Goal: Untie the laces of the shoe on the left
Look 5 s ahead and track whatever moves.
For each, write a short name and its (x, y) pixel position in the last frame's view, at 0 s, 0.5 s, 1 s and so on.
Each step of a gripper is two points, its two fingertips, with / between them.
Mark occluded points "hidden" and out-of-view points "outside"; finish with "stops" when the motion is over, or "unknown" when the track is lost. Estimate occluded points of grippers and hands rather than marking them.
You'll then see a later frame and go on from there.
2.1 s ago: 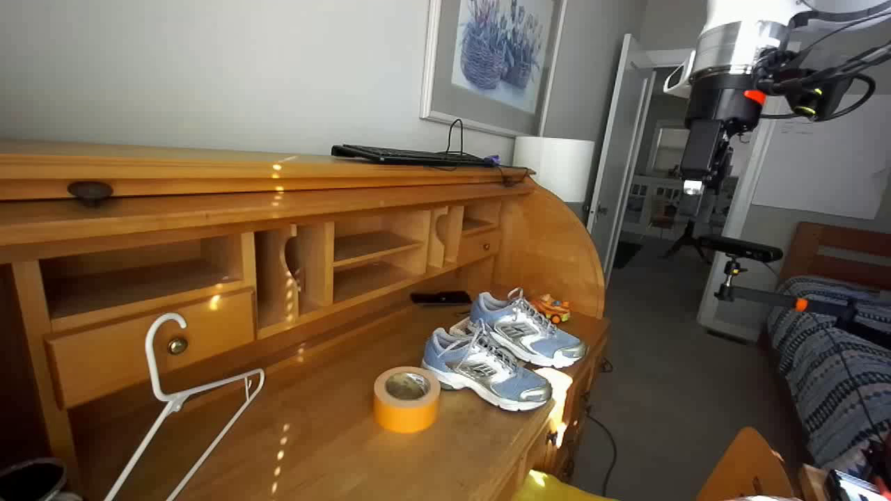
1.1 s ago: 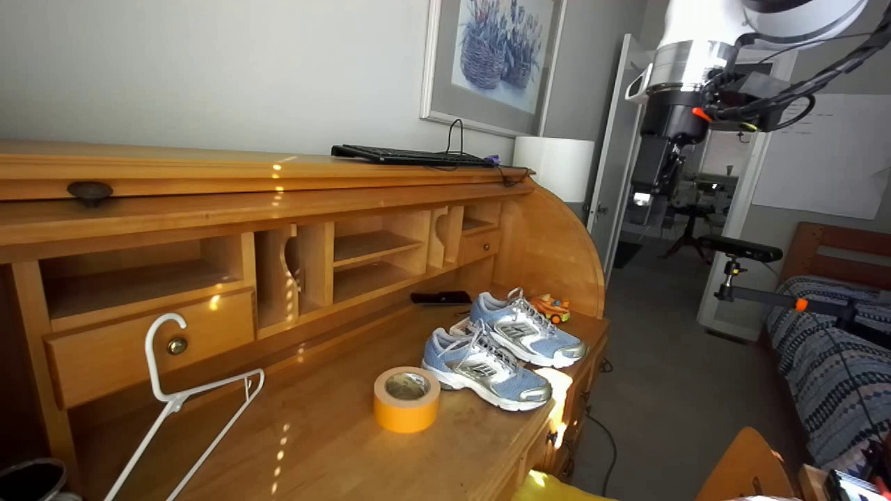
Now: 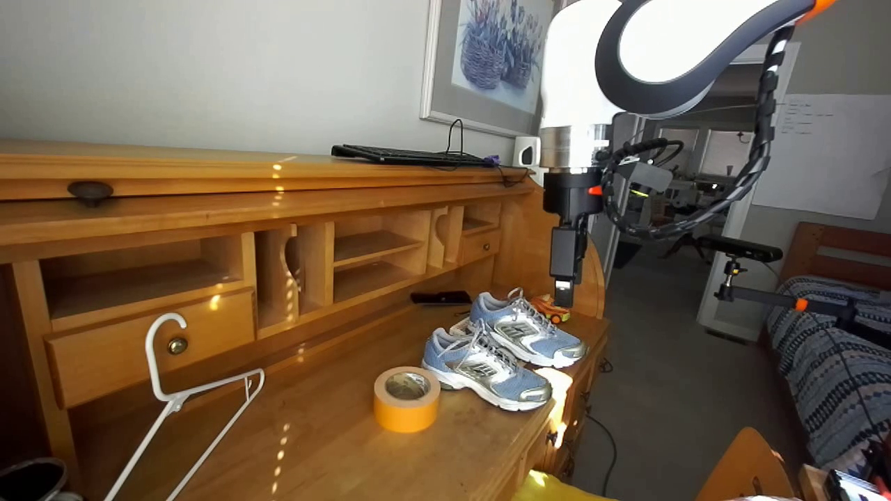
gripper: (573, 284)/(565, 305) (570, 284)/(562, 307) (540, 277)/(514, 294) (517, 301)/(484, 318) (501, 319)/(464, 330) (479, 334)/(440, 342) (461, 343)/(425, 344) (460, 348)/(422, 348) (466, 351)/(422, 352) (470, 357)/(426, 360) (460, 363)/(436, 365)

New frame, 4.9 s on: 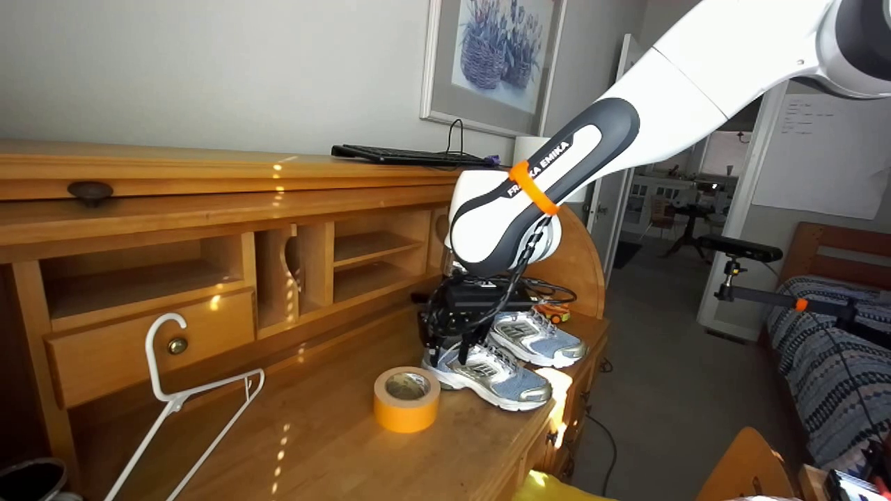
gripper: (462, 362)/(435, 365) (462, 354)/(422, 358) (457, 350)/(416, 354) (462, 355)/(426, 360) (465, 354)/(425, 359) (450, 360)/(435, 362) (438, 360)/(431, 362) (444, 335)/(417, 349) (461, 328)/(445, 354) (457, 330)/(460, 361) (454, 331)/(459, 361)

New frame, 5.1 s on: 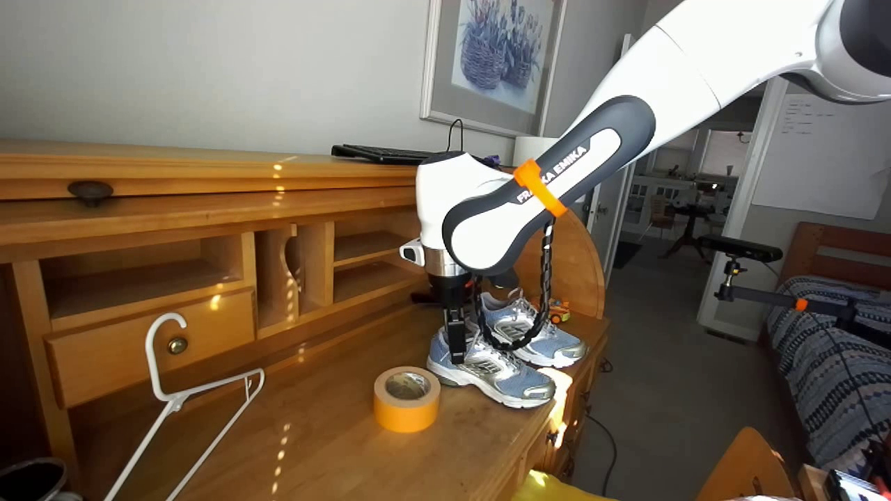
gripper: (453, 331)/(459, 362) (445, 330)/(453, 362) (444, 346)/(452, 373) (448, 360)/(451, 369) (444, 355)/(445, 357) (421, 349)/(421, 351) (413, 355)/(414, 356) (436, 330)/(443, 348) (489, 321)/(495, 347) (506, 321)/(510, 346) (498, 324)/(502, 349)

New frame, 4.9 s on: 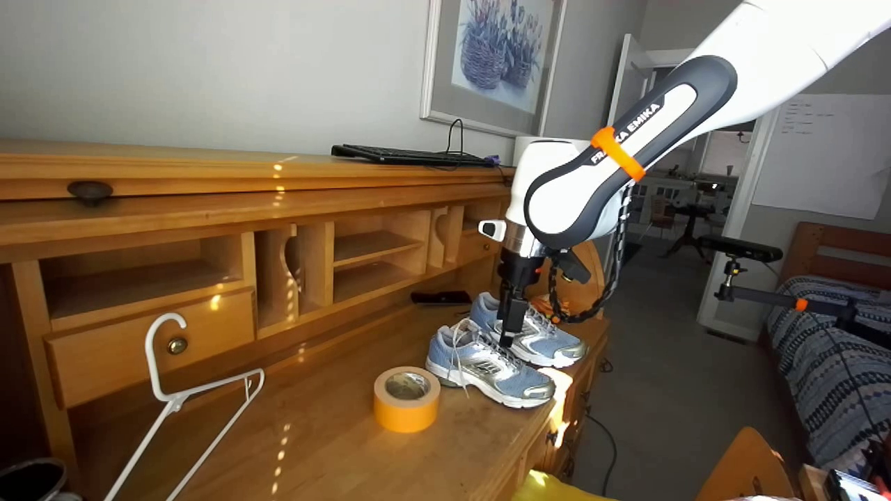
gripper: (502, 321)/(506, 346) (487, 327)/(491, 352) (475, 333)/(478, 356) (476, 344)/(480, 363) (493, 347)/(497, 360) (502, 342)/(504, 347) (501, 338)/(504, 337) (503, 334)/(506, 335) (497, 331)/(501, 339) (495, 338)/(500, 349) (494, 350)/(501, 361)

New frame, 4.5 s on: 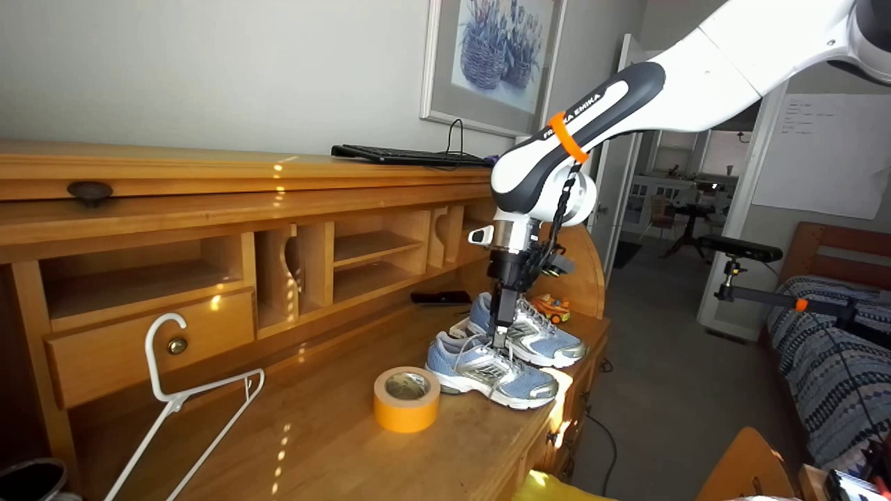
gripper: (495, 338)/(500, 349) (494, 349)/(501, 360) (498, 354)/(508, 364) (510, 359)/(525, 365) (517, 355)/(537, 357) (514, 342)/(535, 346) (500, 334)/(515, 346) (492, 340)/(506, 356) (486, 345)/(498, 361) (481, 348)/(493, 365) (489, 354)/(504, 371)

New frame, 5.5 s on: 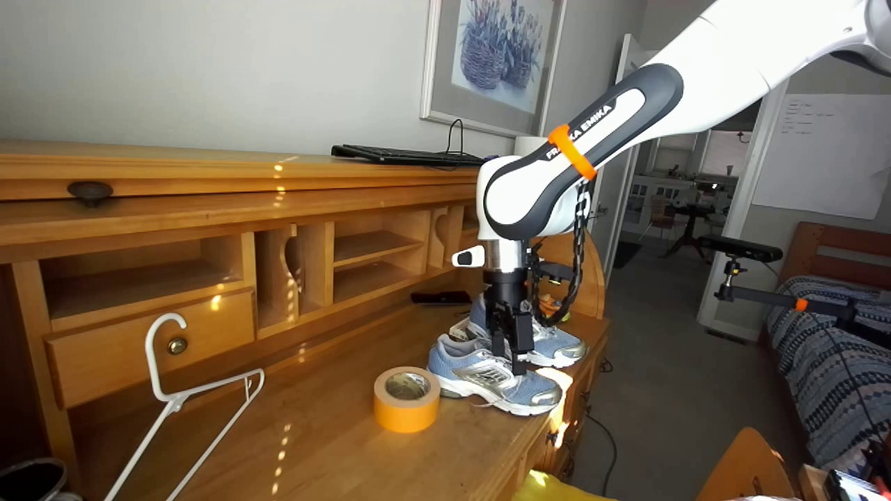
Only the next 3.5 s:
white shoelace: (500, 367) (503, 367) (508, 367) (513, 368) (519, 370) stops
gripper: (500, 357)/(520, 374) (508, 355)/(532, 373) (519, 357)/(545, 375) (535, 354)/(564, 369) (553, 351)/(588, 360) (573, 355)/(611, 363) (562, 316)/(591, 330) (557, 292)/(567, 310)

